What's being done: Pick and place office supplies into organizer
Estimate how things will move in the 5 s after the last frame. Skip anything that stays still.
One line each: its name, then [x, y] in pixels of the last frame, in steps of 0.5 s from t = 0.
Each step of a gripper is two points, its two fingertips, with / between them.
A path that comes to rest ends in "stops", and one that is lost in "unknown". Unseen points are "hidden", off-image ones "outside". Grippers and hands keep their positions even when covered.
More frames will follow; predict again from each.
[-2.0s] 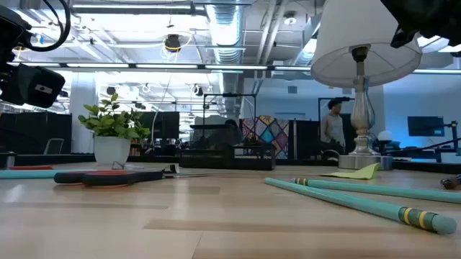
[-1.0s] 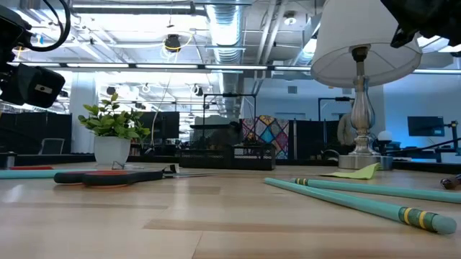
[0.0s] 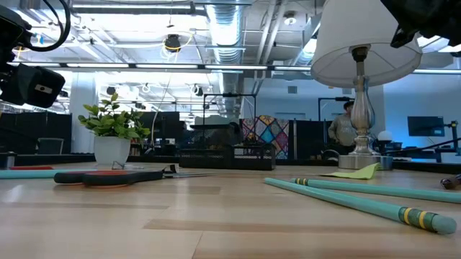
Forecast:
robot's left gripper: [18, 103]/outside [18, 103]/outside [18, 103]/outside [22, 103]/outside [84, 33]/[65, 13] [89, 24]/[71, 5] [90, 29]/[74, 11] [99, 38]/[89, 22] [101, 40]/[92, 26] [100, 48]/[91, 35] [101, 55]/[94, 44]
robot's right gripper: outside outside outside outside outside outside outside outside [372, 1]/[367, 7] [394, 94]/[377, 102] [435, 159]/[413, 163]

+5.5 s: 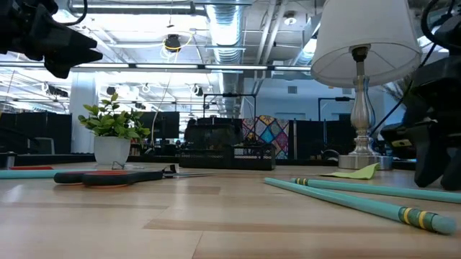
brown pen: [453, 183] [453, 183] [449, 182] [415, 154] [330, 104] [223, 79] [211, 109] [209, 127] [212, 137] [208, 138] [207, 139]
robot's left gripper: [102, 56]/[96, 46] [102, 57]/[97, 45] [101, 56]/[95, 44] [100, 57]/[93, 44] [101, 57]/[94, 45] [100, 57]/[94, 45] [97, 69]/[90, 57] [94, 80]/[88, 68] stops
robot's right gripper: [449, 196]/[425, 193] outside/[437, 191] [443, 186]/[431, 185] [382, 155]/[379, 155] [267, 63]/[267, 65] [210, 59]/[211, 60] [192, 82]/[194, 82] [194, 100]/[196, 100] [189, 105]/[192, 105] [188, 104]/[194, 105] [165, 55]/[170, 57]

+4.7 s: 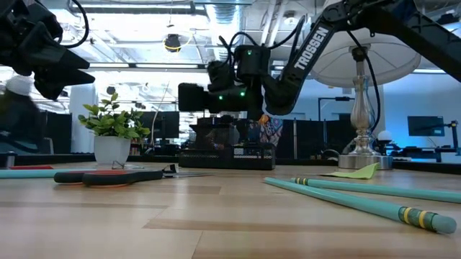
robot's left gripper: [94, 80]/[88, 68] [87, 84]/[78, 70] [88, 80]/[79, 64] [107, 27]/[99, 9] [120, 11]/outside [129, 41]/[128, 28] [99, 122]/[95, 109] [92, 165]/[90, 156] [94, 164]/[94, 155] [104, 186]/[106, 179] [92, 180]/[91, 176]
robot's right gripper: [187, 97]/[193, 97] [139, 40]/[145, 43] [131, 9]/[139, 10] [240, 13]/[244, 14] [300, 41]/[296, 43] outside [324, 34]/[318, 41] [305, 57]/[300, 64] [301, 65]/[297, 72] stops

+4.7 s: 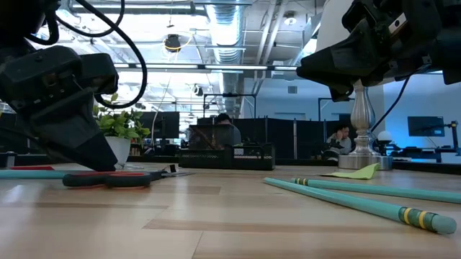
black and red scissors: [122, 178] [122, 178] [122, 178] [125, 179] [122, 176] [128, 176] [154, 147] [167, 111] [163, 71] [173, 80] [187, 97]
robot's left gripper: [102, 185]/[102, 181] [93, 161]/[90, 153] [84, 175]/[81, 165] [91, 187]/[90, 183] [83, 179]/[83, 183] [92, 178]/[93, 180] [125, 159]/[125, 159] [147, 113]/[147, 113] [146, 60]/[146, 60] [161, 70]/[161, 70] [180, 85]/[180, 86]
robot's right gripper: [301, 65]/[297, 72] [301, 65]/[297, 72] [301, 66]/[297, 73] [301, 66]/[297, 73] [301, 66]/[297, 73] [301, 67]/[297, 73] [301, 66]/[297, 73] [301, 66]/[297, 73] [296, 70]/[293, 76] [296, 71]/[292, 78] [297, 78]/[294, 84]

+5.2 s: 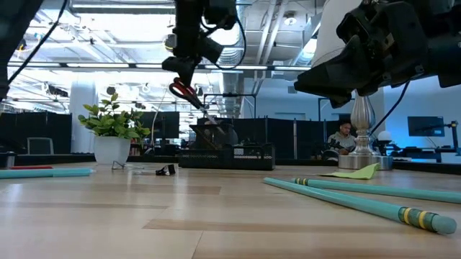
black and red scissors: [193, 101] [199, 115] [201, 127] stops
robot's left gripper: [187, 86]/[187, 86] [195, 97]/[195, 98] [201, 98]/[198, 100] [204, 90]/[201, 94] [197, 65]/[195, 67] [183, 33]/[182, 33] [137, 57]/[134, 56] [95, 107]/[92, 105] [97, 122]/[94, 120] [90, 149]/[86, 151] [91, 108]/[91, 109]
robot's right gripper: [298, 81]/[294, 86] [299, 88]/[296, 93] [300, 88]/[296, 94] [300, 88]/[296, 94] [300, 88]/[296, 93] [311, 82]/[306, 88] [312, 81]/[309, 87] [304, 87]/[302, 93] [293, 120]/[293, 123] [291, 124]/[291, 127] [292, 124]/[291, 127]

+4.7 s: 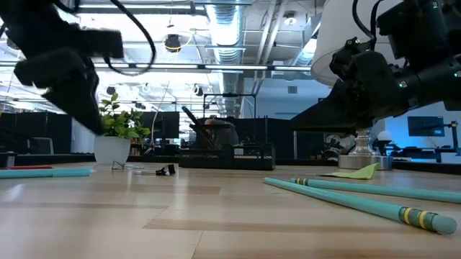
robot's left gripper: [102, 131]/[101, 133] [69, 108]/[69, 108] [54, 89]/[51, 83] [38, 110]/[31, 105] [40, 148]/[34, 146] [47, 171]/[45, 170] [56, 172]/[54, 172] [70, 161]/[70, 158] [58, 171]/[57, 170] [55, 176]/[52, 177] [54, 179]/[50, 180]
robot's right gripper: [291, 124]/[291, 127] [292, 123]/[292, 127] [290, 119]/[290, 123] [290, 117]/[290, 121] [290, 116]/[289, 120] [290, 116]/[289, 120] [290, 116]/[289, 120] [264, 72]/[266, 75] [247, 72]/[249, 75] [247, 67]/[249, 71] [248, 73]/[250, 77]

